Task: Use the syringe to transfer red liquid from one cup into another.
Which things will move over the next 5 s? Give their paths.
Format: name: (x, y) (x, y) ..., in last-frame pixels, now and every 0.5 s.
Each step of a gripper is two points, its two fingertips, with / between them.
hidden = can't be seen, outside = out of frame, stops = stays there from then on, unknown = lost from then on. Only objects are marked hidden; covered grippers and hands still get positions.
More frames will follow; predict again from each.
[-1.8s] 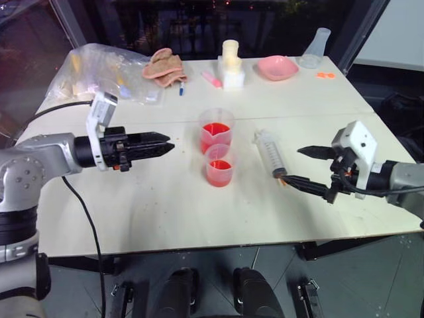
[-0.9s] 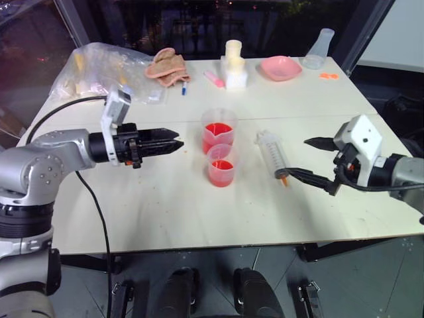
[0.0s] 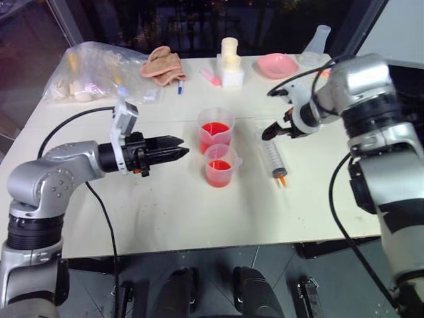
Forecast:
clear syringe with orange tip: (271, 155) (271, 155) (271, 154) (256, 78) (236, 23) (211, 72) (208, 101) (206, 101) (204, 103) stops
left gripper: (189, 150)/(184, 140) (187, 152)/(181, 142) (186, 151)/(180, 142) (181, 91)/(174, 83) (176, 42)/(169, 35) (172, 36)/(166, 30) (191, 83)/(185, 76) (199, 87)/(193, 79) (203, 84)/(197, 76) (214, 85)/(207, 77) (211, 79)/(209, 77)
right gripper: (262, 138)/(286, 119) (258, 148)/(277, 133) (259, 149)/(268, 140) (245, 66)/(260, 62) (225, 7)/(248, 6) (200, 65)/(223, 61) (198, 95)/(217, 90) (195, 96)/(214, 89) (192, 99)/(211, 93) stops

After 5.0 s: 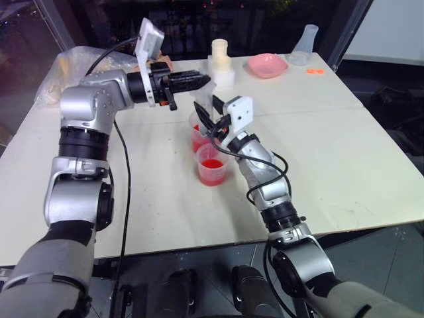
clear syringe with orange tip: (205, 106) (206, 108) (207, 108) (206, 105) (205, 103) (204, 101) (203, 99) (209, 81) (212, 66) (213, 75) (215, 98)
left gripper: (211, 79)/(209, 77) (213, 80)/(210, 78) (214, 76)/(212, 74) (214, 72)/(211, 69) (213, 68)/(210, 65) (212, 65)/(208, 61) (211, 62)/(207, 58) (191, 64)/(183, 59) (174, 61)/(166, 56) (184, 52)/(177, 47) (199, 51)/(191, 46)
right gripper: (193, 101)/(213, 95) (195, 103)/(214, 98) (197, 103)/(215, 98) (196, 103)/(214, 99) (195, 102)/(213, 98) (194, 101)/(213, 97) (193, 100)/(212, 95) (199, 83)/(219, 77) (200, 68)/(223, 62) (200, 77)/(224, 71) (204, 101)/(225, 94)

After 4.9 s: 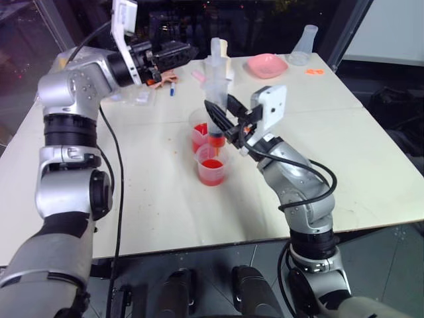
clear syringe with orange tip: (216, 97) (213, 101) (212, 104) (212, 106) (213, 109) (213, 110) (209, 111) (209, 114) (212, 113) (216, 111) (224, 96)
left gripper: (198, 51)/(191, 46) (200, 51)/(193, 46) (201, 55)/(194, 51) (204, 63)/(198, 58) (211, 67)/(207, 63) (215, 68)/(211, 64) (214, 69)/(210, 65) (214, 76)/(211, 72) (216, 80)/(212, 74) (219, 83)/(215, 76) (205, 101)/(201, 94)
right gripper: (204, 100)/(226, 93) (201, 105)/(223, 98) (200, 108)/(222, 100) (201, 110)/(222, 101) (203, 112)/(223, 103) (202, 113)/(222, 105) (198, 111)/(219, 103) (196, 110)/(218, 103) (200, 108)/(222, 101) (205, 105)/(226, 99) (213, 88)/(234, 82)

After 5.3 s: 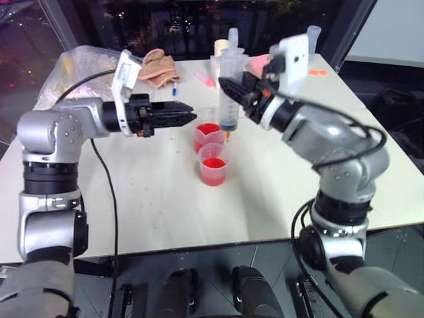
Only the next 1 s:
clear syringe with orange tip: (231, 86) (265, 122) (256, 152)
left gripper: (197, 116)/(193, 109) (206, 133)/(202, 125) (203, 133)/(199, 123)
right gripper: (219, 78)/(240, 72) (253, 113)/(264, 100) (244, 145)/(254, 133)

